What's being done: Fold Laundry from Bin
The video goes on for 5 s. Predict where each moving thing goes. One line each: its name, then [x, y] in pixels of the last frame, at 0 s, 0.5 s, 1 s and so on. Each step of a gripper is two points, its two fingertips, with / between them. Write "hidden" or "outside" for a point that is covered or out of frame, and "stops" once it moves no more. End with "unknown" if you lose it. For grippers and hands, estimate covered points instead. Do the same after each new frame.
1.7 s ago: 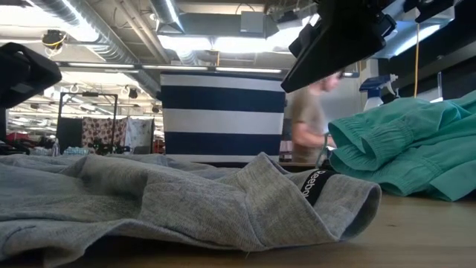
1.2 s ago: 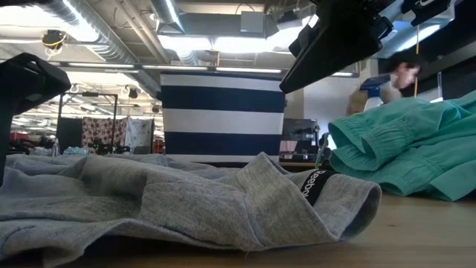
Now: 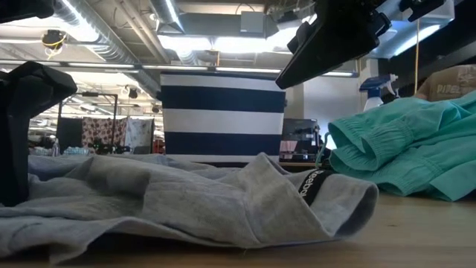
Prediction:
grey Reebok t-shirt: [165, 203] [166, 203] [167, 203] [167, 203] [167, 203] [167, 203] [167, 203] [169, 203] [170, 204] [176, 206] [184, 211]
robot's left gripper: [12, 205]/outside [17, 182]/outside outside outside outside outside outside outside outside outside outside

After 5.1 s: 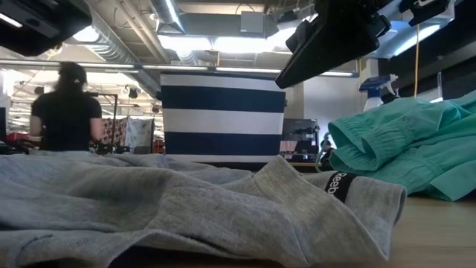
grey Reebok t-shirt: [186, 211] [186, 208] [186, 206] [180, 199] [153, 179] [126, 159] [113, 148] [109, 136] [107, 115] [113, 110] [119, 116]
robot's left gripper: outside outside outside [24, 253]/outside [52, 126]/[51, 126] [85, 62]/[85, 62] [87, 71]/[87, 71] [121, 21]/[121, 21] outside outside outside
robot's right gripper: [280, 72]/[275, 76] [280, 73]/[275, 76] [281, 73]/[276, 76] [310, 76]/[301, 80] [378, 64]/[359, 70] [361, 186]/[316, 165] [301, 219]/[250, 154] [277, 214]/[233, 152] [242, 176]/[224, 135] [236, 175]/[221, 136] [208, 126]/[210, 98]

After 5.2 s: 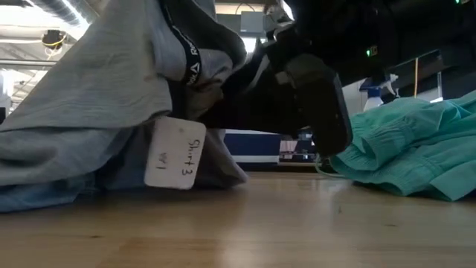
grey Reebok t-shirt: [120, 118] [129, 119] [125, 97] [166, 110] [266, 194] stops
robot's left gripper: outside outside outside outside outside [99, 100]/[92, 97] [111, 136]/[111, 134] [109, 160]/[111, 159] [113, 161]/[113, 160] [116, 139]/[116, 139] [67, 114]/[67, 114]
robot's right gripper: [200, 111]/[207, 90] [226, 86]/[226, 84] [253, 8]/[254, 8] outside [447, 82]/[445, 83] outside/[452, 106] [375, 89]/[351, 88] [257, 72]/[251, 76] [217, 120]/[216, 119] [208, 119]/[208, 119] [209, 117]/[208, 116]

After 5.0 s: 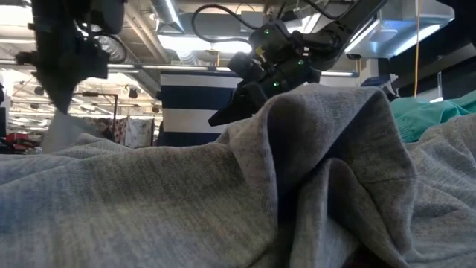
robot's left gripper: [67, 114]/[67, 114] [36, 109]/[36, 109] [79, 103]/[81, 104] [145, 117]/[147, 118] [160, 155]/[163, 159] [156, 157]/[159, 163] [157, 151]/[160, 155] [157, 152]/[160, 156] [160, 153]/[162, 156] [159, 152]/[162, 156] [162, 158]/[164, 162]
robot's right gripper: [209, 117]/[208, 116] [211, 118]/[211, 117] [211, 118]/[210, 117] [211, 119]/[211, 117] [215, 117]/[215, 116] [216, 96]/[216, 96] stops

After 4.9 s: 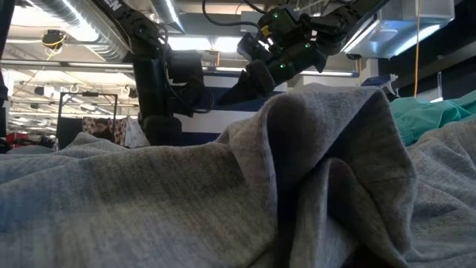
robot's left gripper: [162, 154]/[165, 158] [159, 160]/[161, 165] [156, 160]/[157, 160] [169, 144]/[169, 144] [161, 124]/[161, 124] [164, 125]/[164, 125] [143, 128]/[143, 128] [134, 129]/[135, 129] [149, 129]/[150, 128] [125, 143]/[125, 143] [120, 152]/[119, 153]
robot's right gripper: [216, 97]/[217, 98] [216, 97]/[217, 98] [216, 97]/[217, 98] [217, 98]/[217, 99] [209, 117]/[209, 118] [212, 165]/[212, 165] [234, 186]/[233, 186] [245, 195]/[245, 195] [246, 195]/[246, 195] [245, 195]/[245, 195] [241, 191]/[241, 191]

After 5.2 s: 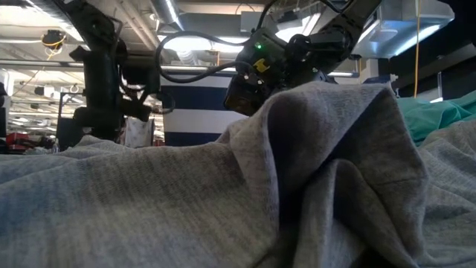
robot's left gripper: [112, 164]/[110, 167] [126, 157]/[123, 161] [124, 160]/[122, 163] [126, 157]/[126, 157] [116, 153]/[117, 154] [140, 124]/[140, 124] [133, 137]/[123, 137] [123, 165]/[111, 165] [135, 164]/[124, 166] [134, 170]/[117, 172] [117, 173]/[116, 173]
robot's right gripper: [241, 191]/[241, 191] [241, 191]/[241, 191] [241, 191]/[241, 191] [245, 193]/[245, 193] [248, 194]/[248, 194] [250, 196]/[250, 196] [248, 195]/[248, 195] [244, 192]/[244, 192] stops

